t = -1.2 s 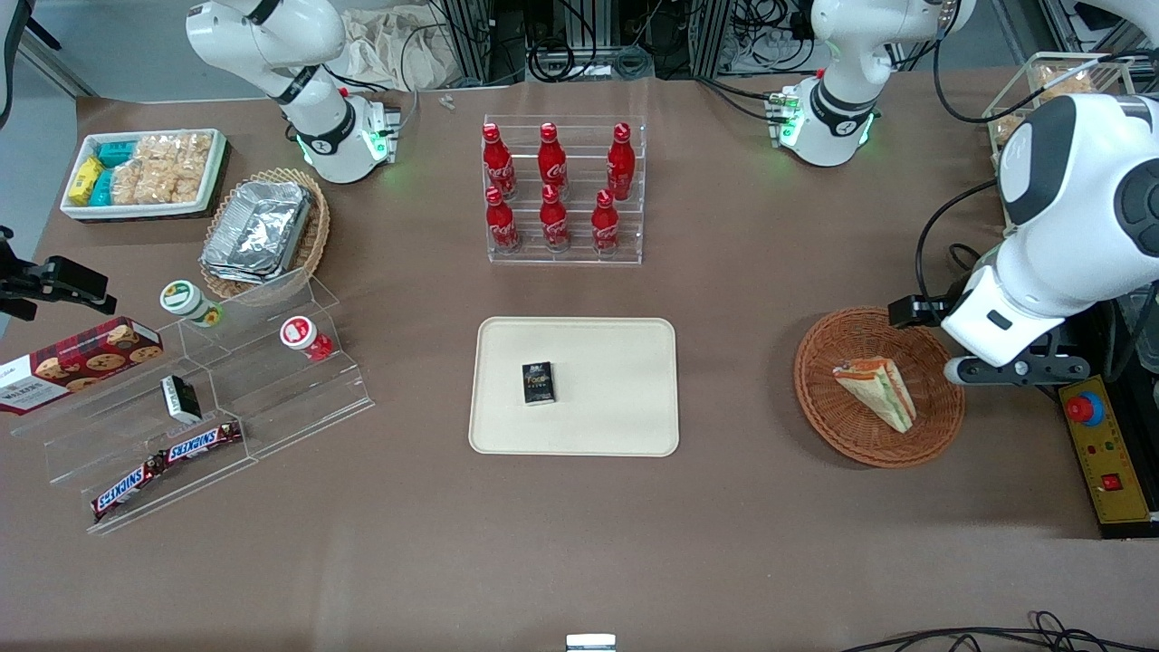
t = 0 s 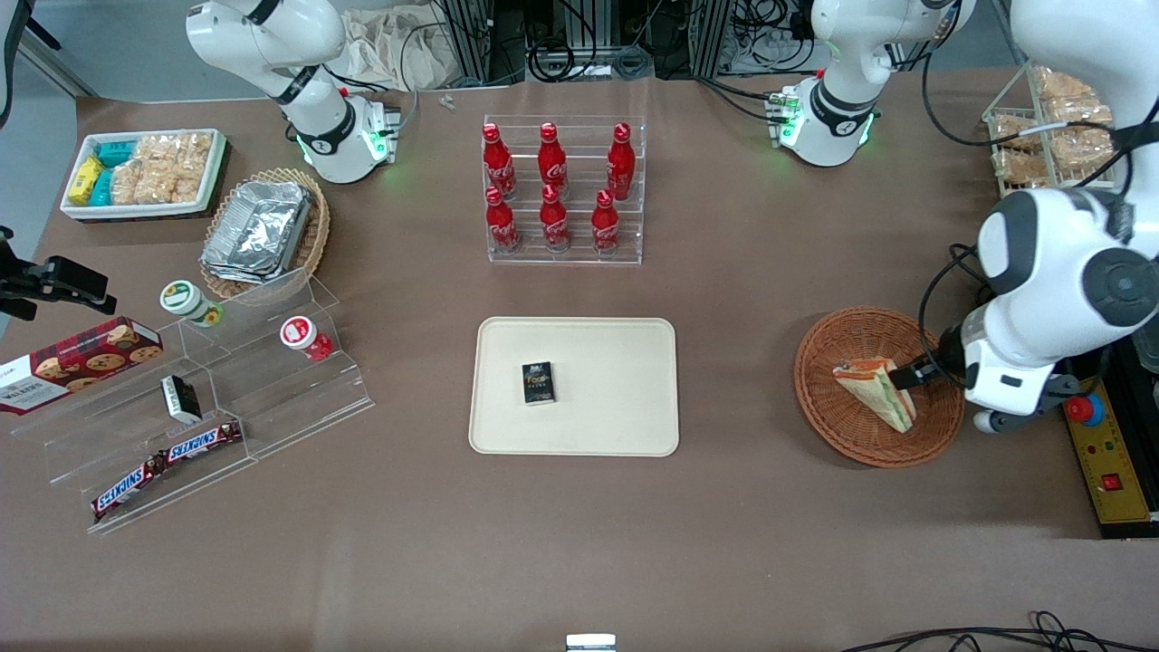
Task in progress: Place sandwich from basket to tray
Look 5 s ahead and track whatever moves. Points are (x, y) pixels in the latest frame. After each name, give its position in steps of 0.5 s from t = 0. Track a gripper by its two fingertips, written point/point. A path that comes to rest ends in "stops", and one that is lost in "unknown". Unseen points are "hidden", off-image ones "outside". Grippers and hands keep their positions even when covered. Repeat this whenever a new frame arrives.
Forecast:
wrapped triangular sandwich: (878, 389) (878, 389) (878, 389) (879, 387) (880, 384) (887, 382) (889, 371) (800, 364) hidden hidden hidden
gripper: (904, 387)/(952, 360) (890, 398)/(930, 365) (881, 403)/(918, 370) (882, 400)/(914, 370) (884, 397)/(909, 373) (894, 387)/(905, 377) (908, 374)/(917, 369) (798, 368)/(808, 366) (687, 357)/(696, 357) (646, 370)/(655, 371) (629, 378)/(668, 380)

